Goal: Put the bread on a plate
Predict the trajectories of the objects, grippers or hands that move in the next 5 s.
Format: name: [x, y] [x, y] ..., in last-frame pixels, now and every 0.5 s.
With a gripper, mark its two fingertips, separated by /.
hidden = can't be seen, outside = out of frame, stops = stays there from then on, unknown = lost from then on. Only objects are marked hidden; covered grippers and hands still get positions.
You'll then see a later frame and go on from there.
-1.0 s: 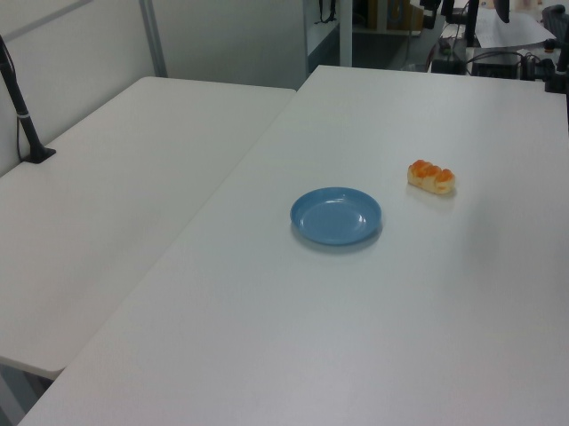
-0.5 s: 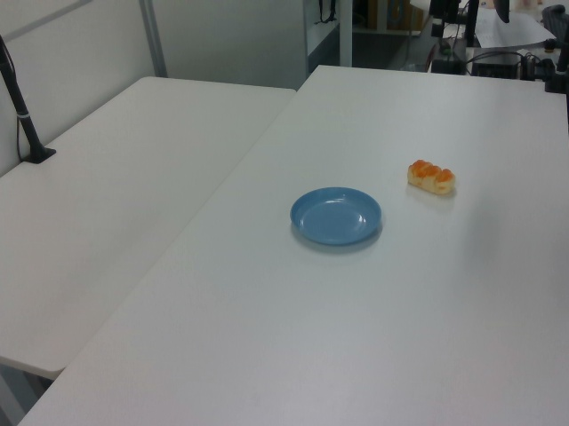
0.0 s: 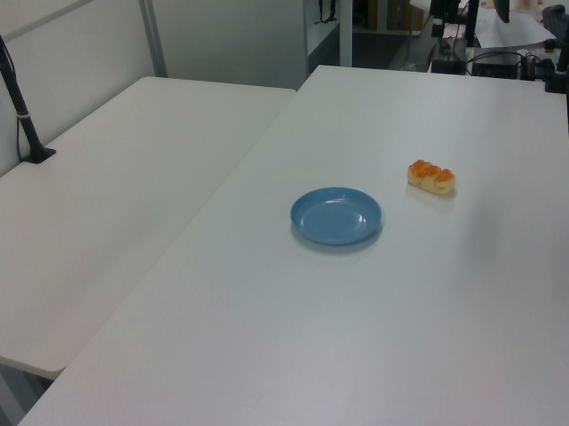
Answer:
bread roll with orange top: [431, 178] [431, 178] [431, 178] [431, 178] [431, 178] [431, 178] [431, 178] [431, 177] [416, 160] [374, 157] [351, 182]
gripper: [451, 23]/[438, 36] [460, 27]/[446, 41] [451, 56]/[433, 70] [447, 105]/[429, 120] [447, 147]/[427, 162] [441, 161]/[421, 176] [443, 165]/[423, 181] [439, 173]/[427, 183] [422, 159]/[413, 165] [379, 154]/[370, 160] [355, 181]/[347, 188]

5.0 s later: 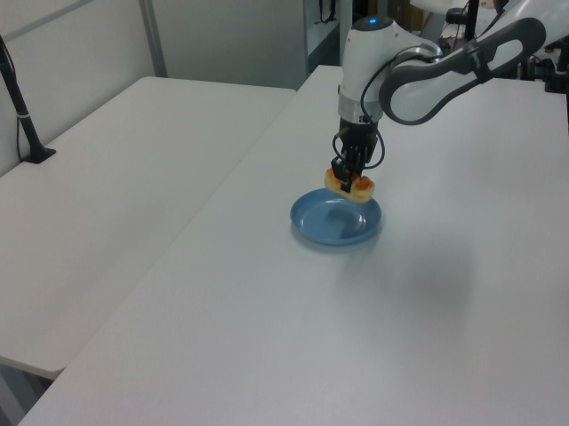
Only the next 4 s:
bread roll with orange top: [349, 185] [346, 205] [343, 210] [342, 214] stops
gripper: [355, 183]/[346, 190] [350, 204]/[341, 212] [355, 196]/[331, 213] [380, 117]/[355, 133] [455, 20]/[442, 37] outside/[475, 8] outside/[445, 8] [441, 14]/[423, 28] [447, 10]/[431, 25]

